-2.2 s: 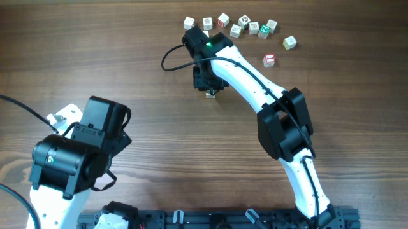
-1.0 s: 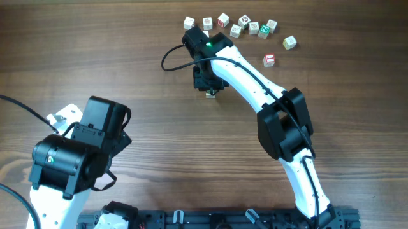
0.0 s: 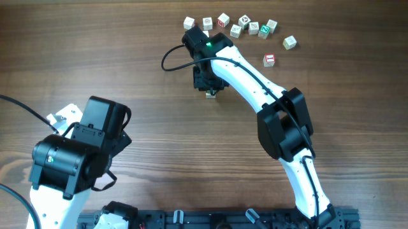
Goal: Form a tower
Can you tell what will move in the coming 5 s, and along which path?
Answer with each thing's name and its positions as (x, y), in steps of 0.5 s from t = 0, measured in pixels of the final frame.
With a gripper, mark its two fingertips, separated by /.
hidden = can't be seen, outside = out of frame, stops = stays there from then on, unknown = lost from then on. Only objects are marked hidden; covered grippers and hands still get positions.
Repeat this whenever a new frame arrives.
robot's right gripper: (207, 87)/(214, 87) (207, 88)/(214, 87) (207, 90)/(215, 89) (206, 88)/(214, 88) (207, 89)/(214, 89) (206, 89)/(214, 89) (197, 90)/(221, 88) (197, 92)/(221, 92) (203, 91)/(213, 91) (204, 92)/(213, 91) (206, 93)/(215, 94)

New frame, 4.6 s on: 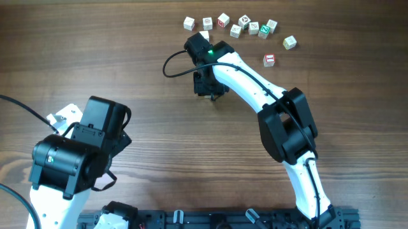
robot's right gripper: (205, 92)/(213, 92) (205, 93)/(215, 94) (201, 90)/(220, 91) (203, 88)/(218, 88) (206, 89)/(215, 89) (193, 81)/(224, 79) (263, 39)/(309, 50) (295, 33)/(351, 33) (332, 18)/(390, 23) (385, 54)/outside outside

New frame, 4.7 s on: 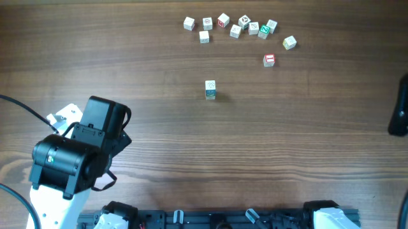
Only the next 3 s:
robot's left gripper: (76, 160)/(111, 135) (76, 160)/(111, 135) (76, 160)/(111, 135) (76, 160)/(111, 135) (76, 160)/(111, 135) (65, 181)/(99, 153) (108, 125)/(139, 119)
robot's right gripper: outside (399, 113)/outside (325, 110)/(356, 116) (311, 115)/(336, 124) (308, 116)/(339, 122) stops

